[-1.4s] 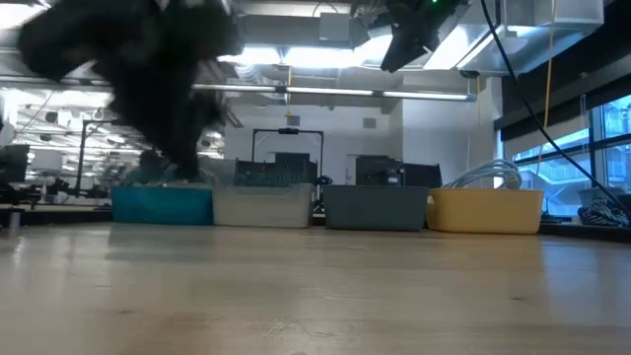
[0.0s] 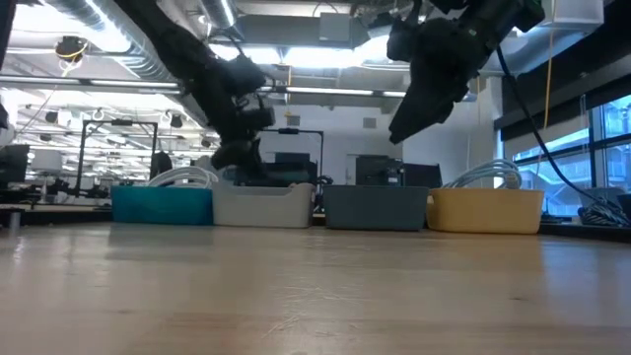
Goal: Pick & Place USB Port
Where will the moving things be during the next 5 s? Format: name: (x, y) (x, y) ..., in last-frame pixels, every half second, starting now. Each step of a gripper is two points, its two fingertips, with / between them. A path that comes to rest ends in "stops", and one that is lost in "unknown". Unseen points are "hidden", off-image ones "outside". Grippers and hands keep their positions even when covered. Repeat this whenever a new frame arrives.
robot's left gripper: (264, 175)/(264, 175) (258, 207)/(257, 209) (253, 160)/(250, 167) (117, 135)/(96, 126) (43, 157)/(1, 153) (10, 196)/outside outside outside outside (30, 233)/outside (130, 206)/(129, 206)
robot's right gripper: (392, 132)/(393, 142) (389, 128)/(389, 138) (392, 131)/(392, 141) (392, 131)/(391, 140) (389, 129)/(389, 138) (386, 126)/(386, 136) (380, 120)/(380, 131) (374, 115)/(375, 126) stops

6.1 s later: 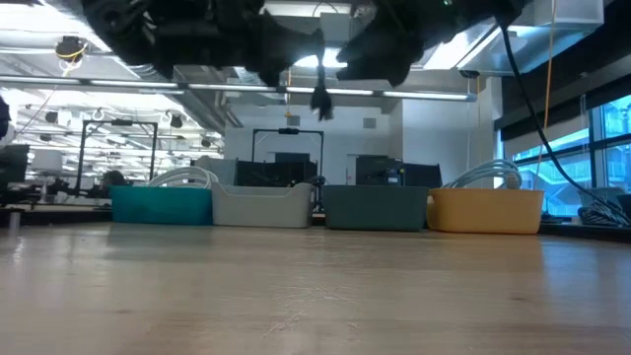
bundled black USB cable: (320, 76) (348, 77) (375, 79) (396, 80) hidden hidden hidden hidden hidden hidden hidden
robot's left gripper: (321, 45)/(321, 45) (349, 21)/(349, 21) (338, 74)/(336, 68) (321, 86)/(327, 82) (324, 59)/(328, 58) (325, 57)/(328, 56) (325, 58)/(328, 56) (325, 58)/(328, 56) (324, 48)/(333, 36) stops
robot's right gripper: (339, 63)/(340, 78) (331, 54)/(333, 63) (361, 69)/(363, 71) (384, 96)/(385, 95) (381, 168)/(382, 167) (374, 204)/(375, 203) (372, 209)/(374, 206) (350, 151)/(360, 153) (337, 129)/(346, 135) (383, 137)/(389, 150) (444, 104)/(444, 115)

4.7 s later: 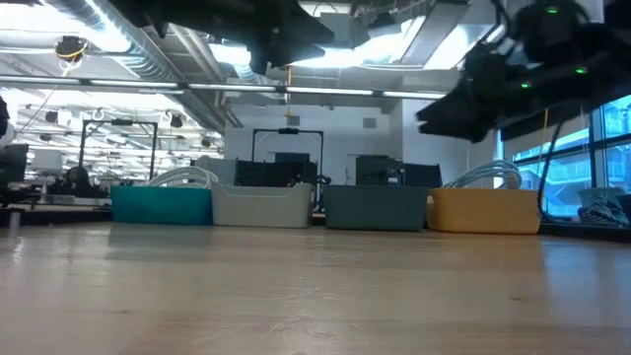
robot's left gripper: (323, 53)/(333, 39) (324, 53)/(333, 39) (324, 53)/(333, 39) (324, 53)/(333, 39) (324, 53)/(333, 39) (244, 35)/(240, 16) (182, 68)/(169, 56) (171, 82)/(159, 72) (164, 75)/(145, 63) stops
robot's right gripper: (413, 118)/(415, 130) (458, 99)/(457, 111) (482, 104)/(475, 116) (483, 94)/(479, 106) stops

